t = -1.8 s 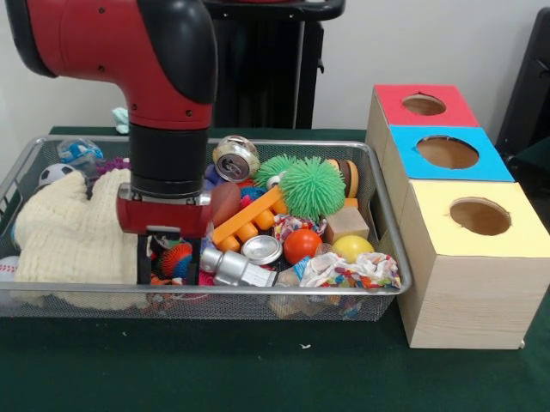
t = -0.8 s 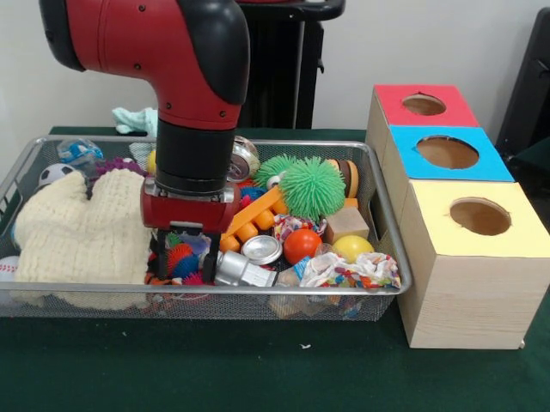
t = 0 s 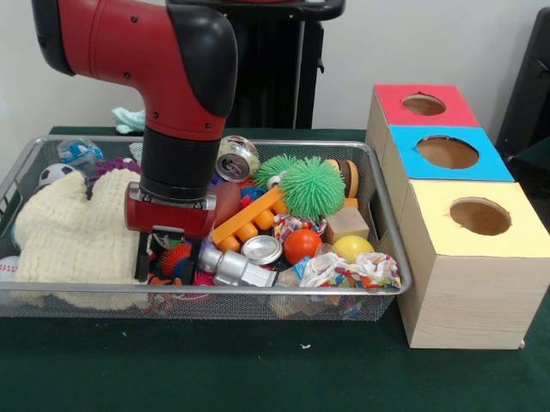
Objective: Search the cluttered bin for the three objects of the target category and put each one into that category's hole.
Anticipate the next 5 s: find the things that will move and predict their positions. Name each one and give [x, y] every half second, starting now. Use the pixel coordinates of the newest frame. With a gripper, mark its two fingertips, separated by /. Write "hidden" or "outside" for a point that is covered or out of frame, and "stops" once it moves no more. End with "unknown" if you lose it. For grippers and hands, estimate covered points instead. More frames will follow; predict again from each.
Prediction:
orange plush tiger: [157, 294] [157, 294] [157, 294] [157, 294] [157, 294] [156, 294] [155, 295] [152, 294] [148, 274] [144, 263] [158, 241]
gripper: [172, 282]/[138, 279] [177, 284]/[143, 282] [176, 285]/[143, 282] [173, 293]/[140, 290] [173, 293]/[139, 290] [166, 295]/[141, 292] [149, 295]/[148, 295] [149, 294]/[149, 293] [146, 277]/[145, 277] [147, 257]/[146, 257] [143, 243]/[143, 243]

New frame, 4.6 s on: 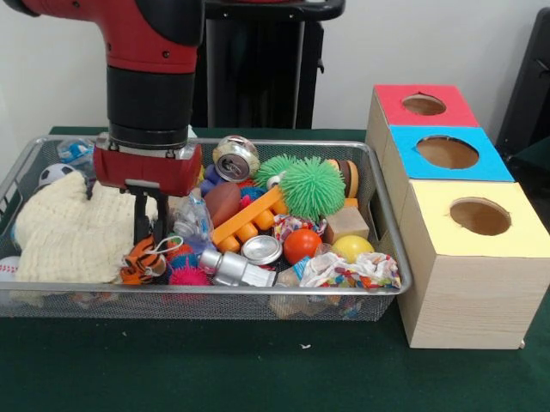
orange plush tiger: [143, 261] [162, 236] [203, 217] [228, 205] [256, 186] [287, 163] [320, 144] [352, 130] [367, 125] [377, 123] [390, 119]
cream quilted cloth: [82, 233] [84, 230] [100, 227] [113, 225] [140, 219] [176, 212] [215, 207] [248, 198] [266, 191] [275, 186] [290, 182]
pink spiky ball: [188, 285] [191, 276] [198, 263] [202, 256] [214, 245] [251, 225] [298, 205] [333, 192] [351, 187] [355, 186] [363, 183]
silver toy robot: [237, 270] [239, 269] [242, 265] [244, 263] [248, 260] [263, 259] [279, 258] [276, 260] stops
gripper: [144, 248]/[144, 248] [156, 229]/[155, 229] [199, 207]/[198, 206] [224, 198]/[223, 198] [250, 181]/[249, 181] [277, 159]/[276, 159] [312, 139]/[311, 139] [347, 125]/[347, 125] [361, 116]/[360, 117] [370, 119]/[369, 119] [384, 115]/[383, 115]

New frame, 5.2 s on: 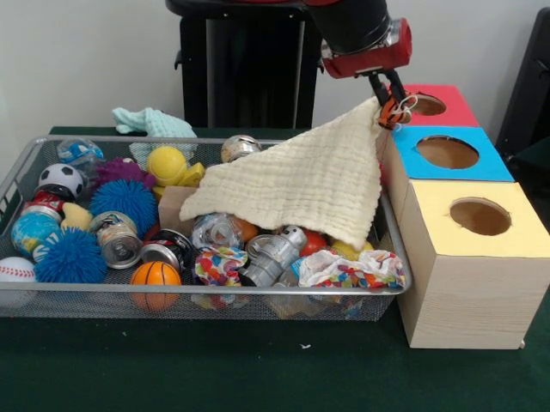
orange plush tiger: [394, 112] [401, 101] [402, 103] [408, 104] [409, 104] [412, 99] [422, 109] stops
gripper: [389, 107]/[388, 107] [395, 96]/[394, 96] [409, 95]/[386, 100] [419, 95]/[390, 101] [419, 95]/[390, 101] [426, 85]/[396, 92] [440, 55]/[409, 64] [443, 50]/[412, 60] [426, 90]/[394, 98] [403, 126]/[384, 129] [393, 127]/[393, 127]

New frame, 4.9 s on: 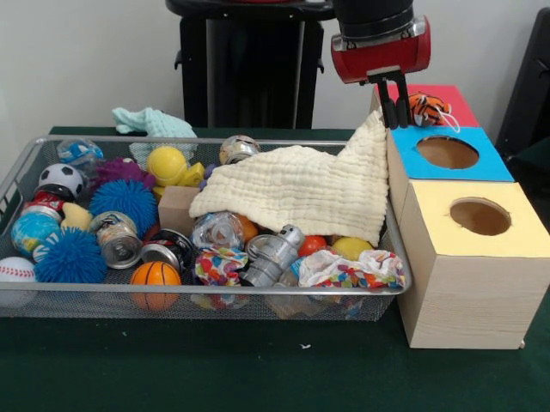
gripper: [394, 127]/[394, 127] [394, 128]/[394, 128] [395, 139]/[395, 139] [391, 141]/[391, 141] [390, 130]/[390, 130] [394, 122]/[394, 122] [409, 125]/[409, 125] [416, 132]/[416, 132] [416, 132]/[416, 132] [415, 131]/[415, 131] [412, 129]/[412, 129]

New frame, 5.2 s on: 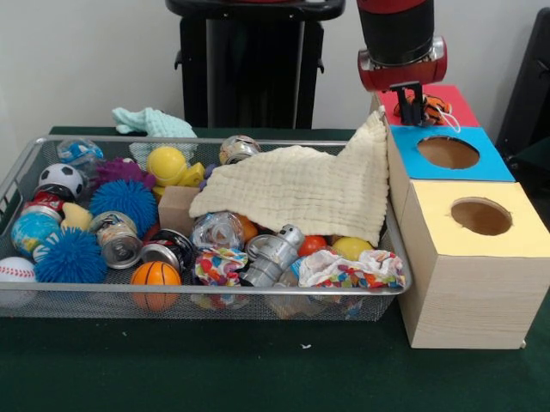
gripper: [408, 123]/[408, 123] [402, 105]/[402, 105] [402, 106]/[402, 106] [401, 112]/[401, 112] [404, 112]/[404, 112] [410, 115]/[410, 115] [418, 124]/[418, 124] [418, 128]/[418, 128] [417, 127]/[417, 127] [415, 126]/[415, 126] [413, 123]/[413, 123]

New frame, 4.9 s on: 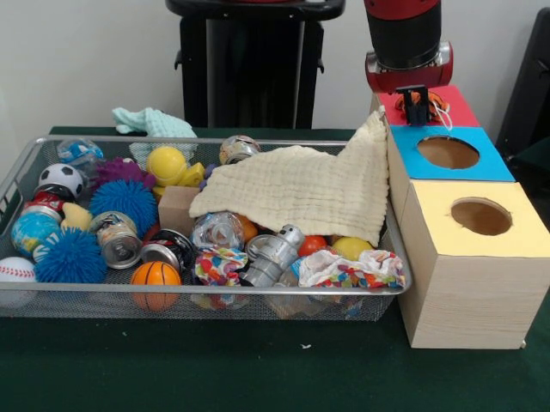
gripper: [413, 124]/[413, 124] [414, 118]/[414, 118] [416, 109]/[416, 109] [417, 104]/[417, 104] [417, 104]/[417, 104] [411, 105]/[411, 105] [407, 107]/[407, 107] [409, 98]/[409, 98] [411, 84]/[411, 84] [410, 88]/[410, 88] [408, 93]/[408, 93]

